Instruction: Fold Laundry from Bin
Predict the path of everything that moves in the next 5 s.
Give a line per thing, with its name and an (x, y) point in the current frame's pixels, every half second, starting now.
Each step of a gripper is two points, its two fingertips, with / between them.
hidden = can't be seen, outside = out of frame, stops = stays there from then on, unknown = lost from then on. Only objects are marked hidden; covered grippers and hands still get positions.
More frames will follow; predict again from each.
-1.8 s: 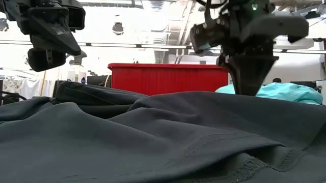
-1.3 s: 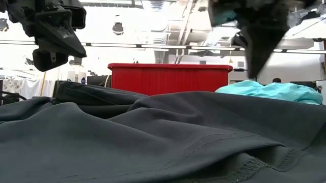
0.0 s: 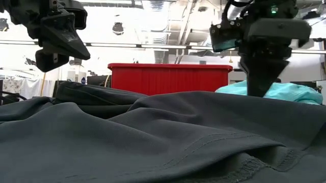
dark gray shorts: (162, 133) (165, 134) (165, 134) (165, 134) (165, 134) (165, 134) (167, 132) (172, 119) (175, 102) (170, 94) (159, 97)
robot's left gripper: (90, 56)/(90, 56) (89, 57)/(89, 57) (90, 58)/(90, 58) (89, 60)/(89, 60) (89, 60)/(89, 60) (89, 60)/(89, 60) (89, 61)/(89, 61) (90, 59)/(90, 59) (94, 59)/(94, 59) (97, 58)/(97, 58) (102, 52)/(102, 52)
robot's right gripper: (254, 110)/(254, 110) (292, 126)/(290, 125) (260, 95)/(254, 96) (242, 116)/(238, 112) (235, 115)/(231, 113) (249, 123)/(245, 120) (239, 98)/(239, 98) (211, 5)/(211, 6) outside outside outside

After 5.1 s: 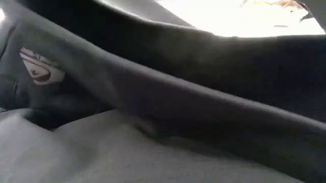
dark gray shorts: (158, 98) (151, 127) stops
robot's left gripper: (102, 53)/(102, 53) (99, 35)/(99, 35) (66, 62)/(66, 62) (69, 79)/(72, 75) (57, 91)/(69, 82) (57, 84)/(70, 76) (54, 95)/(69, 88) (45, 83)/(61, 76) (49, 95)/(66, 90) (52, 101)/(66, 97) (67, 96)/(68, 96)
robot's right gripper: outside outside (171, 19)/(172, 31) outside/(212, 5) outside outside outside outside outside outside outside

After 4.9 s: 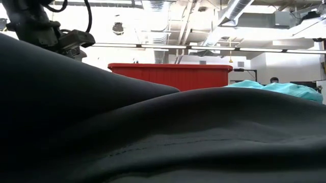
dark gray shorts: (151, 127) (151, 128) (158, 134) (159, 135) (159, 135) (159, 135) (159, 136) stops
robot's left gripper: (67, 97)/(67, 97) (75, 54)/(75, 54) (51, 69)/(51, 69) (20, 73)/(24, 73) (2, 67)/(5, 67) (57, 42)/(57, 42) (13, 102)/(13, 102) (41, 121)/(41, 121) (103, 122)/(103, 122) (132, 55)/(132, 55) (61, 15)/(61, 14)
robot's right gripper: outside outside outside outside outside outside outside outside outside outside/(188, 3) outside

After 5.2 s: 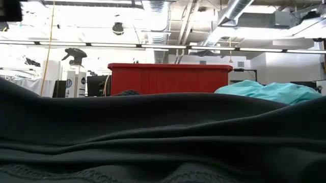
robot's right gripper: outside outside outside outside outside outside outside (113, 27)/(113, 27) (109, 96)/(109, 96) (114, 111)/(114, 111) (117, 114)/(117, 114)

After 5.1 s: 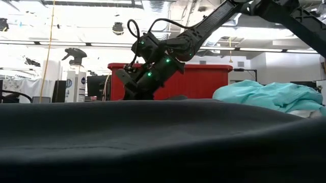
robot's left gripper: outside (56, 48)/(55, 46) (54, 62)/(44, 59) (19, 33)/outside (8, 67)/outside (23, 86)/outside (29, 87)/outside (22, 94)/outside (19, 97)/outside (22, 105)/outside (24, 116)/outside
robot's right gripper: (117, 113)/(117, 113) (114, 62)/(115, 63) outside outside (270, 65)/(242, 59) (226, 103)/(199, 90) (229, 102)/(199, 88) (226, 103)/(190, 87) (231, 104)/(191, 87) (232, 140)/(193, 123) (229, 144)/(197, 131)

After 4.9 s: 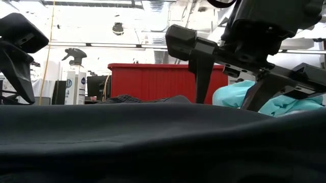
dark gray shorts: (162, 142) (163, 142) (163, 141) (165, 138) (167, 137) stops
robot's left gripper: (25, 114)/outside (13, 125)/outside (9, 127)/(9, 127) (39, 90)/(39, 90) (15, 109)/outside (42, 90)/(2, 109) (38, 101)/outside (35, 102)/(2, 124) (33, 92)/outside (33, 99)/(0, 124) (45, 102)/(14, 125)
robot's right gripper: (230, 144)/(193, 129) (220, 142)/(215, 140) (208, 134)/(207, 134) (207, 109)/(206, 108) (209, 109)/(208, 108) (216, 110)/(215, 110) (217, 111)/(216, 110) (218, 111)/(217, 111) (215, 111)/(214, 111) stops

